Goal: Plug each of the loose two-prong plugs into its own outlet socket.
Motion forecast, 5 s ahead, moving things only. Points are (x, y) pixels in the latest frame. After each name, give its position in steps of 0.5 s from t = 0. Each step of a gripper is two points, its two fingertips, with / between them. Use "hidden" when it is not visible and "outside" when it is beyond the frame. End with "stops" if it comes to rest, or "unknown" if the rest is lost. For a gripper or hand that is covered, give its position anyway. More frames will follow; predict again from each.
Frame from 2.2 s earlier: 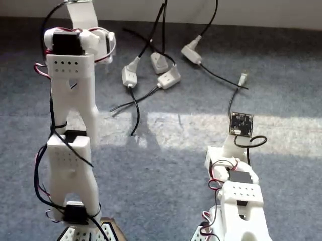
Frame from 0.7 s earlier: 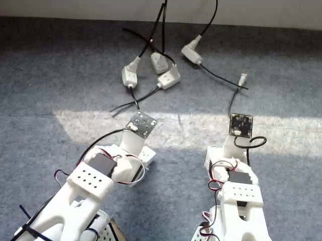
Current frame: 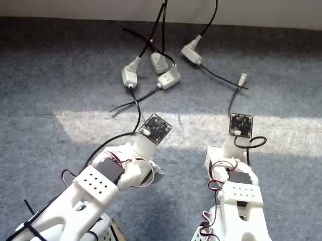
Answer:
left gripper: (137, 161)/(165, 174) (121, 155)/(148, 162) (111, 152)/(138, 156) (108, 150)/(135, 154) (109, 152)/(136, 157) (104, 152)/(127, 157) (102, 142)/(129, 145) (107, 150)/(133, 156) (103, 153)/(125, 159) (94, 152)/(110, 156) (85, 152)/(95, 153)
right gripper: (225, 162)/(233, 163) (225, 162)/(233, 163) (225, 162)/(233, 163) (225, 162)/(233, 163) (225, 162)/(233, 163) (225, 162)/(233, 163) (225, 162)/(233, 163) (225, 162)/(233, 163) (210, 164)/(220, 163) (185, 166)/(199, 162) (160, 169)/(178, 161)

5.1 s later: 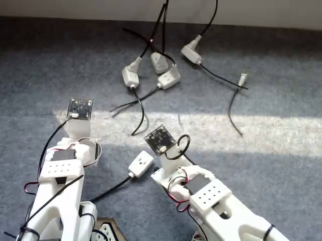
white outlet socket with black cord: (138, 166) (124, 159) (111, 151) (109, 149) (131, 155) (145, 159) stops
white two-prong plug with black cord: (237, 92) (237, 92) (237, 92) (237, 92) (237, 92) (237, 92) (237, 92) (237, 92) hidden (237, 91) (234, 78)
white socket with inserted plug and black cords: (132, 74) (132, 74) (132, 74) (132, 74) (132, 74) (132, 74) (132, 74) (132, 74) (138, 74) stops
left gripper: (84, 152)/(92, 153) (83, 151)/(91, 152) (82, 151)/(90, 152) (83, 151)/(91, 152) (102, 153)/(114, 156) (103, 152)/(117, 156) (85, 150)/(97, 151) (81, 149)/(93, 150) (81, 149)/(93, 150) (81, 149)/(94, 148) (81, 149)/(100, 145)
right gripper: (155, 170)/(174, 161) (132, 162)/(148, 152) (109, 154)/(122, 144) (164, 124)/(175, 119) (222, 136)/(233, 136) (255, 131)/(265, 134) (277, 94)/(287, 98) (248, 76)/(261, 79) (231, 77)/(248, 81) (239, 78)/(250, 81) (240, 62)/(249, 65)

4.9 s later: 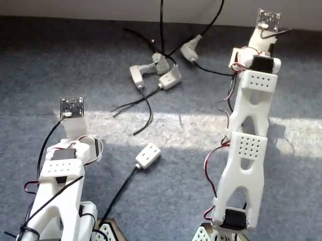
white two-prong plug with black cord: (235, 83) (229, 58) (166, 92) (104, 127) (78, 141) stops
white socket with inserted plug and black cords: (192, 50) (200, 57) stops
left gripper: (81, 149)/(102, 144) (81, 149)/(93, 150) (56, 169)/(67, 166) (31, 188)/(41, 182) (30, 183)/(42, 174) (51, 155)/(64, 145) (64, 137)/(80, 127) (64, 132)/(79, 120) (67, 133)/(80, 125) (67, 132)/(80, 124) (66, 129)/(80, 121)
right gripper: (241, 68)/(250, 70) (236, 40)/(246, 42) (166, 79)/(175, 77) (95, 117)/(104, 112) (84, 114)/(96, 107) (152, 77)/(166, 74) (191, 61)/(204, 60) stops

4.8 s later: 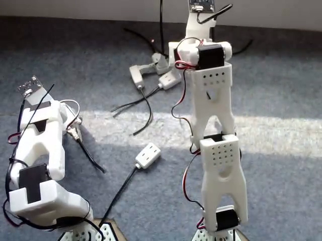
white two-prong plug with black cord: (79, 141) (77, 137) (76, 134) (92, 125) (134, 109) (151, 108) (153, 116) (155, 125) stops
left gripper: (66, 131)/(80, 122) (66, 126)/(79, 119) (66, 122)/(78, 116) (84, 112)/(95, 109) (131, 93)/(141, 94) (151, 90)/(162, 94) (153, 99)/(167, 103) (155, 107)/(172, 113) (156, 106)/(174, 118) stops
right gripper: (189, 62)/(202, 61) (189, 62)/(202, 61) (189, 62)/(202, 61) (202, 61)/(215, 61) (236, 59)/(248, 62) (241, 61)/(255, 64) (227, 66)/(243, 68) (213, 70)/(232, 72) (176, 107)/(196, 99) (154, 121)/(173, 111) (159, 118)/(174, 109)

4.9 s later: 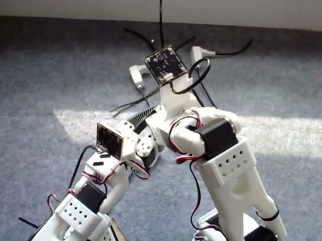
white two-prong plug with black cord: (156, 127) (155, 128) (154, 130) (154, 131) (152, 130) (151, 129) (152, 131) (152, 133) (149, 130) (140, 128) (129, 132)
left gripper: (157, 106)/(174, 118) (157, 107)/(174, 115) (158, 109)/(175, 115) (160, 112)/(176, 119) (159, 112)/(176, 119) (157, 110)/(174, 116) (159, 113)/(174, 122) (160, 115)/(174, 125) (157, 112)/(172, 120) (143, 108)/(157, 113) (134, 116)/(144, 123)
right gripper: (157, 120)/(173, 111) (165, 110)/(179, 101) (171, 106)/(184, 96) (173, 111)/(184, 101) (173, 110)/(184, 100) (168, 109)/(180, 98) (164, 116)/(175, 106) (167, 117)/(177, 108) (186, 112)/(197, 106) (224, 114)/(235, 113) (242, 129)/(252, 131)

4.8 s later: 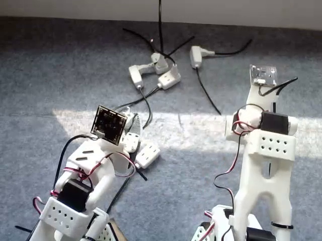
white two-prong plug with black cord: (129, 132) hidden hidden hidden hidden hidden (123, 123) (122, 118) (102, 110) hidden (87, 175)
left gripper: (128, 107)/(137, 113) (143, 129)/(153, 137) (158, 152)/(169, 161) (172, 169)/(182, 180) (180, 170)/(188, 180) (174, 154)/(181, 161) (148, 111)/(158, 116) (133, 90)/(143, 93) (106, 82)/(116, 83) (70, 113)/(81, 111) (65, 119)/(95, 118)
right gripper: (239, 128)/(249, 130) (247, 129)/(257, 132) (254, 131)/(264, 133) (260, 131)/(270, 134) (254, 130)/(264, 133) (250, 129)/(261, 132) (250, 129)/(260, 132) (251, 130)/(261, 132) (259, 130)/(269, 133) (253, 136)/(263, 139) (251, 137)/(261, 140)

